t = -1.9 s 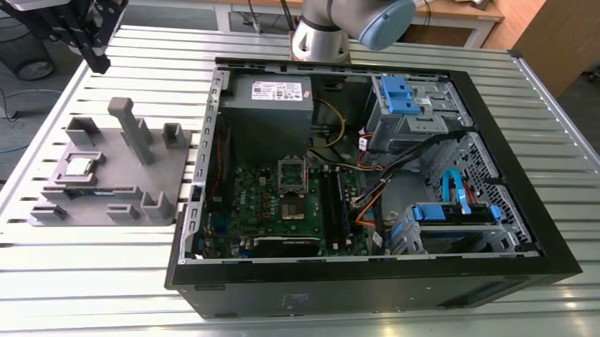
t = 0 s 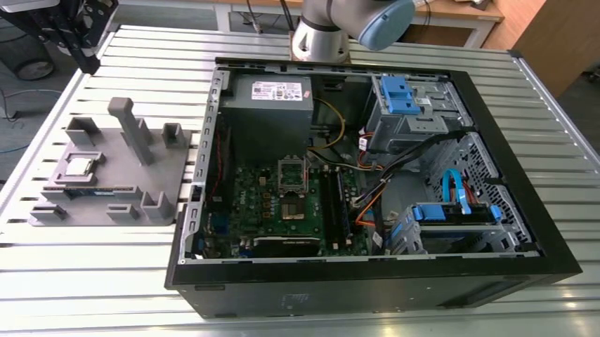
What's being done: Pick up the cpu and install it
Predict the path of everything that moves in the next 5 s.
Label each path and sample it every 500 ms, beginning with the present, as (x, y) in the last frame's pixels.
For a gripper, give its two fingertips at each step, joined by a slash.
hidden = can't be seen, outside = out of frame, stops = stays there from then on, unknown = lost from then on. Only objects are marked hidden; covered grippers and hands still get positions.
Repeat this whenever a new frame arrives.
gripper: (95, 74)/(95, 74) (95, 74)/(95, 74) (94, 75)/(93, 75) (89, 76)/(89, 76) (86, 78)/(86, 78) (85, 80)/(85, 80) (84, 81)/(84, 81) stops

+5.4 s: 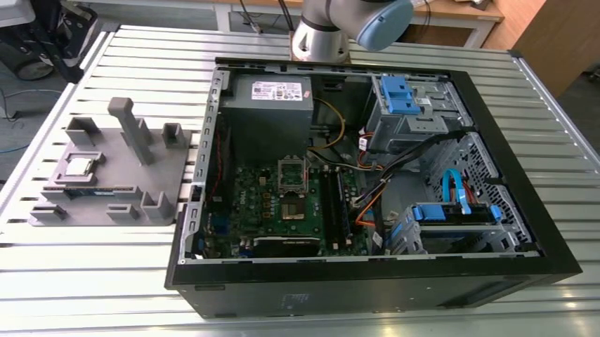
gripper: (79, 83)/(78, 83) (78, 87)/(78, 87) (76, 90)/(76, 90) (74, 93)/(74, 93) (72, 95)/(72, 95) (70, 97)/(70, 97) (68, 100)/(68, 99) (66, 101)/(65, 101) (63, 103)/(62, 103) (61, 106)/(60, 106) (60, 109)/(60, 109)

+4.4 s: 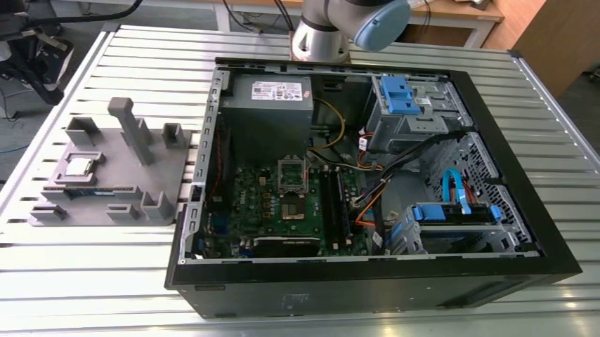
gripper: (61, 105)/(61, 105) (60, 108)/(59, 108) (61, 113)/(61, 113) (62, 116)/(61, 116) (62, 119)/(61, 119) (62, 121)/(61, 121) (62, 123)/(61, 123) (62, 125)/(61, 125) (61, 127)/(61, 127) (63, 131)/(62, 131) (65, 135)/(64, 135)

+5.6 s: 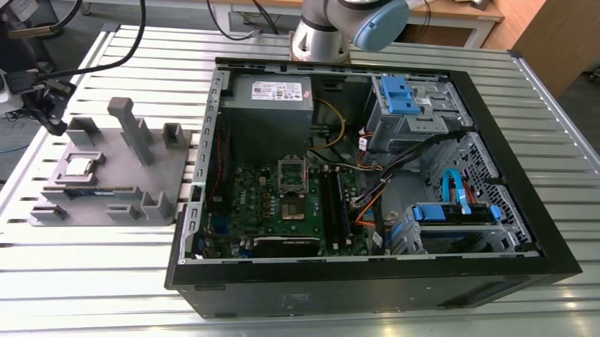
gripper: (65, 137)/(65, 137) (65, 137)/(65, 137) (66, 137)/(65, 137) (66, 140)/(66, 140) (66, 144)/(66, 144) (67, 149)/(67, 149) (69, 152)/(68, 152) stops

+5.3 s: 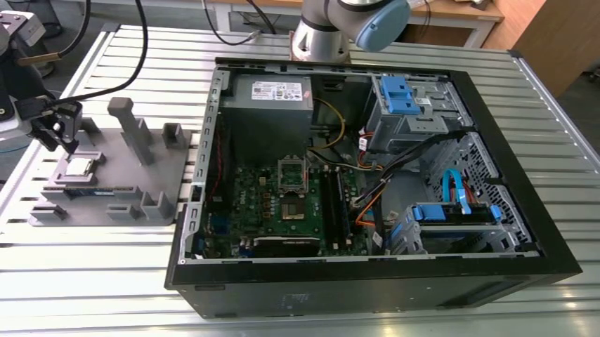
gripper: (77, 154)/(62, 153) (78, 154)/(61, 153) (78, 154)/(62, 153) (79, 155)/(63, 154) (80, 158)/(64, 157) (82, 161)/(65, 160) (82, 163)/(66, 162) (84, 163)/(68, 162) stops

